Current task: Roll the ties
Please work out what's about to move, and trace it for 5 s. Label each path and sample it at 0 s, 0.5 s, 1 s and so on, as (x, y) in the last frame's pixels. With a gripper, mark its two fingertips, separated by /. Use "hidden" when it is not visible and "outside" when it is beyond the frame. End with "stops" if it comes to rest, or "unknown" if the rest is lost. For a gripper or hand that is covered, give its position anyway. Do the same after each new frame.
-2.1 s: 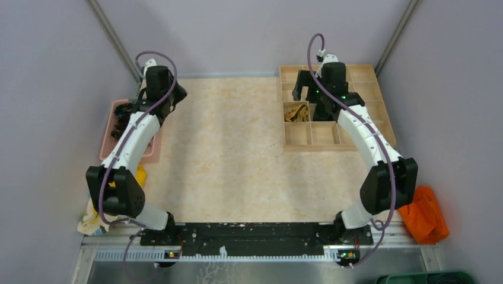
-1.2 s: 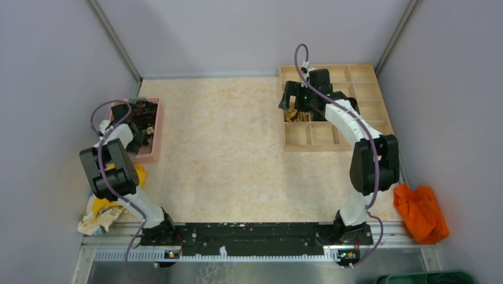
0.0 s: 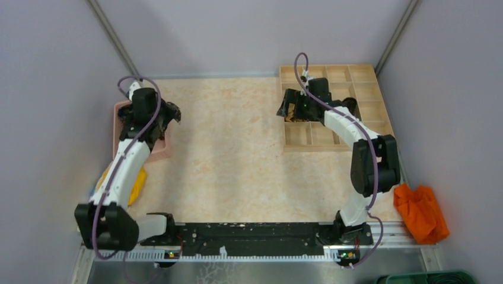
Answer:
brown floral tie: (157, 126) (183, 130) (221, 124) (245, 105) (215, 71) (206, 92) (210, 144) (228, 89) (232, 80) (233, 117) (239, 148)
robot's left gripper: (172, 108)/(172, 108) (215, 101)/(215, 101) (275, 109)/(275, 109) (260, 40)/(260, 40) outside (222, 61)/(222, 61) (217, 130)/(217, 130) outside (232, 17)/(232, 17) (247, 117)/(247, 117) (268, 176)/(268, 176)
robot's right gripper: (277, 114)/(296, 117) (287, 116)/(307, 118) (307, 113)/(331, 116) (304, 117)/(327, 119) (300, 116)/(323, 118) (295, 121)/(316, 123) (288, 128)/(308, 130) (284, 129)/(302, 131) (281, 131)/(299, 134) (278, 132)/(296, 134) (278, 60)/(298, 59)

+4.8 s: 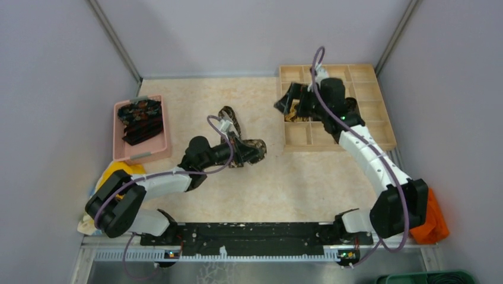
brown floral tie: (237, 143) (242, 155) (247, 175) (257, 167) (267, 159) (274, 157) (279, 161) (284, 166) stops
robot's left gripper: (262, 150)/(262, 150) (267, 210)/(267, 210) (271, 254)/(271, 254) (307, 227)/(307, 227) (306, 161)/(306, 161) (329, 190)/(329, 190) (331, 195)/(335, 204) (336, 197)/(332, 199) (294, 175)/(294, 175) (276, 129)/(277, 129) (258, 133)/(258, 133)
robot's right gripper: (274, 106)/(293, 108) (308, 44)/(327, 33) (300, 60)/(319, 53) (307, 93)/(330, 89) (311, 105)/(335, 101) (304, 110)/(328, 107) (298, 113)/(321, 111) (297, 115)/(320, 113) (300, 124)/(322, 122) (294, 168)/(300, 168) (292, 170)/(293, 170)

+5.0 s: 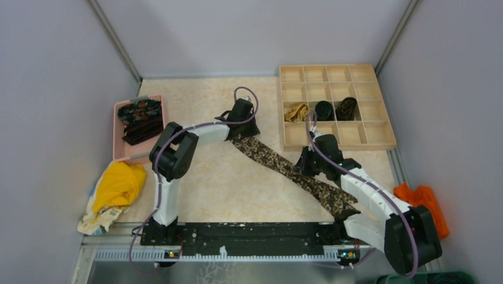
robot's left gripper: (257, 133)/(258, 133) (238, 149)/(238, 149) (230, 158)/(230, 158) (238, 169)/(238, 169) (216, 155)/(219, 154) (199, 147)/(203, 146) (198, 152)/(202, 151) (199, 154)/(202, 152) (199, 154)/(202, 153) (199, 155)/(203, 154) (220, 159)/(224, 158)
robot's right gripper: (293, 170)/(293, 170) (297, 179)/(298, 179) (297, 168)/(297, 168) (315, 166)/(316, 166) (286, 162)/(294, 160) (269, 183)/(276, 179) (268, 177)/(269, 177) (271, 175)/(271, 175) (275, 163)/(275, 163) (276, 166)/(276, 166) (276, 160)/(288, 158)

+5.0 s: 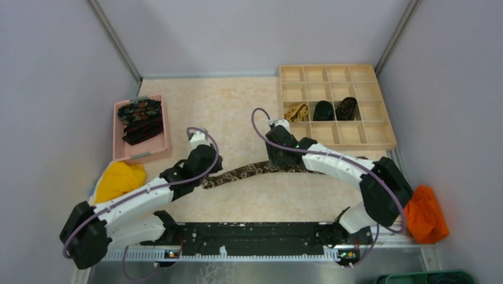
brown floral tie: (283, 167) (286, 166) (290, 166) (294, 167) (300, 170) (305, 170) stops
robot's left gripper: (217, 159)/(221, 158) (241, 165)/(243, 165) (236, 172)/(237, 172) (238, 174)/(239, 174) (259, 185)/(260, 185) (251, 179)/(251, 179) (233, 173)/(233, 173) (230, 177)/(230, 177) (229, 181)/(229, 181) (193, 149)/(193, 149) (152, 150)/(152, 150)
robot's right gripper: (274, 162)/(286, 159) (314, 175)/(315, 175) (323, 175)/(324, 175) (342, 167)/(343, 167) (349, 167)/(349, 168) (341, 154)/(341, 154) (278, 177)/(278, 177) (263, 192)/(263, 192) (258, 186)/(258, 186) (242, 186)/(250, 182) (215, 198)/(223, 192)

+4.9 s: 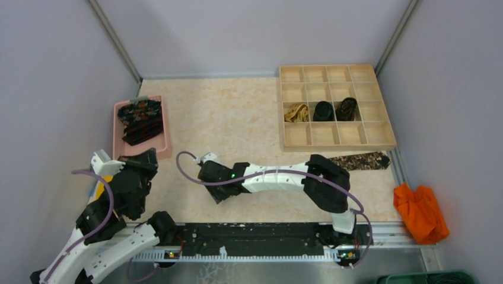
brown floral tie: (305, 170) (305, 170) (306, 170) (313, 166) (316, 166) stops
robot's left gripper: (153, 148)/(153, 148) (150, 151)/(150, 151) (153, 151)/(153, 151) (173, 145)/(173, 145) (207, 145)/(207, 145) (230, 153)/(230, 153) (237, 158)/(237, 158) (228, 164)/(228, 164) (190, 153)/(190, 153) (180, 156)/(180, 156) (179, 156)/(179, 156)
robot's right gripper: (217, 196)/(225, 190) (218, 198)/(226, 191) (221, 194)/(224, 191) (229, 191)/(230, 190) (245, 185)/(246, 185) (255, 185)/(256, 184) (257, 183)/(263, 182) (256, 180)/(264, 178) (246, 181)/(258, 175) (245, 185)/(257, 178) (237, 186)/(249, 178)

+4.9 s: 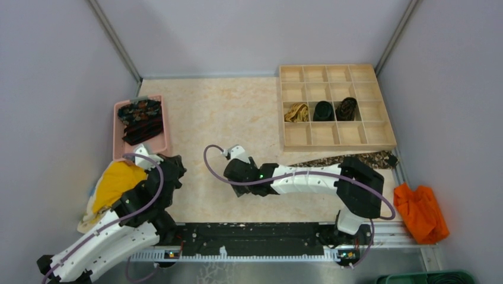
brown floral tie: (317, 166) (317, 166) (317, 166) (303, 170) (298, 172) (299, 173) (299, 173) (300, 173) (300, 173) (302, 173) (304, 173)
robot's left gripper: (179, 156)/(179, 156) (177, 156)/(177, 156) (176, 156)/(176, 156) (175, 154)/(175, 154) (188, 149)/(188, 149) (199, 148)/(199, 148) (204, 147)/(204, 147) (210, 148)/(210, 148) (211, 151)/(211, 151) (205, 152)/(205, 152) (191, 151)/(191, 151)
robot's right gripper: (239, 186)/(251, 178) (242, 190)/(254, 182) (248, 182)/(252, 180) (228, 190)/(229, 190) (235, 197)/(235, 197) (233, 199)/(233, 199) (242, 202)/(243, 202) (250, 200)/(251, 200) (249, 200)/(253, 198) (249, 199)/(259, 194) (248, 197)/(258, 190)

